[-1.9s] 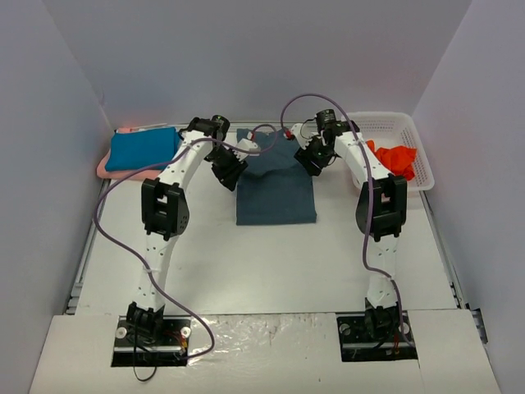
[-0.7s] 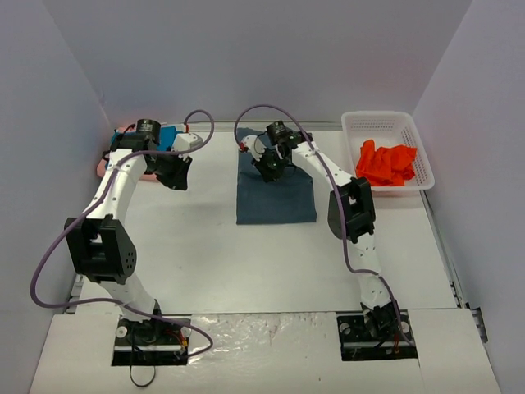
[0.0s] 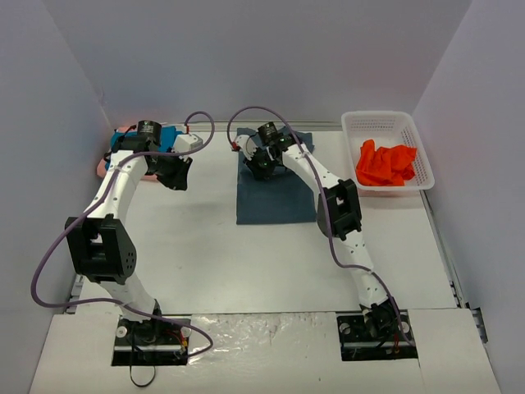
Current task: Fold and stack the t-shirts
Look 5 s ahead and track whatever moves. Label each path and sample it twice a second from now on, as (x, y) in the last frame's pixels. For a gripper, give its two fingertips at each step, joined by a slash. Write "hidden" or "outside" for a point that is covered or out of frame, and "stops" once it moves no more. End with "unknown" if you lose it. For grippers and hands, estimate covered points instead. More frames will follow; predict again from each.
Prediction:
robot's left gripper: (186, 188)/(187, 189) (186, 188)/(187, 188) (187, 188)/(187, 188) (186, 187)/(186, 187) (181, 185)/(181, 185) (181, 186)/(181, 186) (181, 186)/(181, 186) (183, 183)/(190, 188) (225, 207)/(228, 216) (241, 226)/(243, 235) (242, 219)/(244, 228)
robot's right gripper: (255, 178)/(255, 178) (255, 174)/(255, 174) (257, 171)/(257, 171) (255, 179)/(255, 179) (256, 187)/(256, 187) (257, 180)/(257, 180) (263, 171)/(263, 171) (276, 171)/(282, 165) (311, 212)/(317, 205) (330, 216)/(338, 209) (327, 223)/(335, 216)

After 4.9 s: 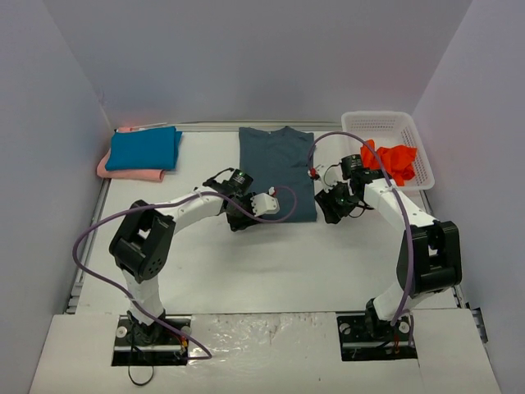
dark gray-blue t-shirt: (276, 176) (276, 176) (276, 177) (274, 181) (271, 184) (270, 185) (270, 185) (270, 185) (272, 189) (275, 204) (276, 209)
robot's left gripper: (242, 219)/(244, 228) (242, 222)/(243, 224) (242, 222)/(242, 222) (241, 231)/(241, 231) (239, 235)/(239, 235) (238, 235)/(238, 235) (240, 235)/(240, 235) (237, 233)/(237, 233) (231, 227)/(231, 227) (234, 232)/(234, 232) (231, 224)/(231, 224)
robot's right gripper: (327, 222)/(335, 216) (327, 224)/(335, 218) (327, 221)/(334, 216) (322, 219)/(325, 213) (307, 232)/(309, 227) (305, 234)/(307, 229) (305, 236)/(307, 231) (307, 232)/(307, 232) (308, 224)/(308, 224) (311, 242)/(311, 242) (313, 229)/(313, 229)

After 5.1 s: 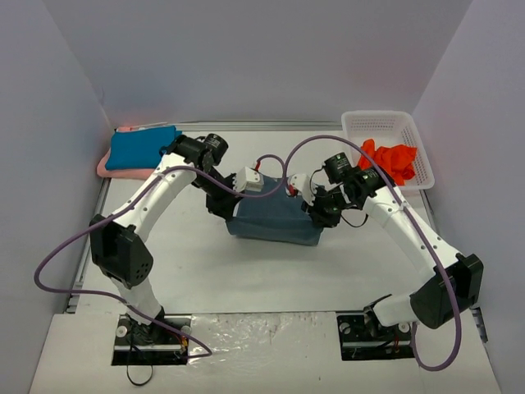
dark gray-blue t-shirt: (276, 210) (276, 208) (278, 204) (280, 202) (282, 200) (282, 199) (283, 195) (282, 195) stops
robot's left gripper: (231, 221)/(231, 221) (233, 206)/(233, 206) (236, 190)/(236, 190) (241, 178)/(241, 178) (243, 173)/(243, 173) (245, 173)/(245, 173) (247, 170)/(247, 170) (244, 173)/(244, 173) (240, 164)/(242, 168) (199, 122)/(214, 132) (147, 169)/(173, 175)
robot's right gripper: (313, 225)/(313, 225) (316, 202)/(316, 202) (315, 189)/(315, 189) (319, 181)/(319, 181) (320, 175)/(320, 175) (318, 174)/(318, 174) (317, 171)/(317, 171) (312, 174)/(312, 174) (313, 163)/(317, 159) (303, 138)/(310, 131) (253, 209)/(257, 200)

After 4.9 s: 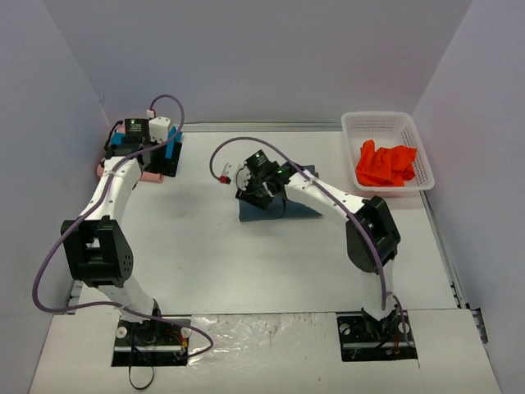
dark gray-blue t-shirt: (279, 193) (279, 193) (279, 193) (279, 193) (279, 193) (278, 192) (278, 193) (278, 193) (280, 192) (275, 189) (250, 180)
robot's left gripper: (147, 164)/(174, 170) (134, 171)/(162, 174) (135, 171)/(162, 173) (147, 176)/(172, 177) (176, 186)/(194, 180) (211, 197)/(222, 182) (240, 190)/(250, 174) (241, 200)/(255, 186) (251, 195)/(256, 189) (253, 191)/(253, 191) (222, 174)/(222, 174)
robot's right gripper: (257, 203)/(261, 194) (239, 226)/(241, 218) (242, 223)/(245, 215) (244, 219)/(245, 217) (246, 215)/(246, 215) (246, 207)/(246, 207) (245, 205)/(245, 205) (246, 205)/(246, 205) (249, 205)/(249, 205) (259, 226)/(265, 199) (321, 222)/(334, 196)

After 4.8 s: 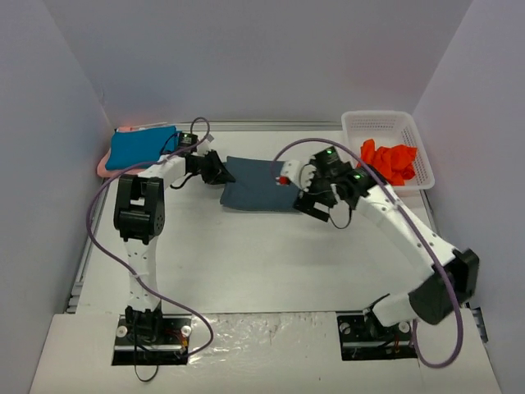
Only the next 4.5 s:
dark gray-blue t-shirt: (263, 185) (231, 171) (206, 160) (188, 145) (169, 130) (163, 133) (143, 133) (142, 138) (141, 143) (140, 145)
robot's left gripper: (235, 182)/(235, 181) (206, 161)/(206, 161) (178, 144)/(178, 144) (167, 123)/(167, 123) (147, 106)/(147, 106) (136, 108)/(137, 108) (106, 117)/(106, 117) (110, 120)/(110, 120) (97, 128)/(123, 136) (117, 134)/(149, 143)
robot's right gripper: (313, 212)/(325, 184) (311, 246)/(321, 223) (309, 256)/(318, 236) (311, 262)/(320, 242) (312, 261)/(322, 242) (313, 261)/(322, 242) (312, 260)/(323, 241) (313, 259)/(325, 241) (313, 258)/(325, 240) (312, 248)/(326, 229)

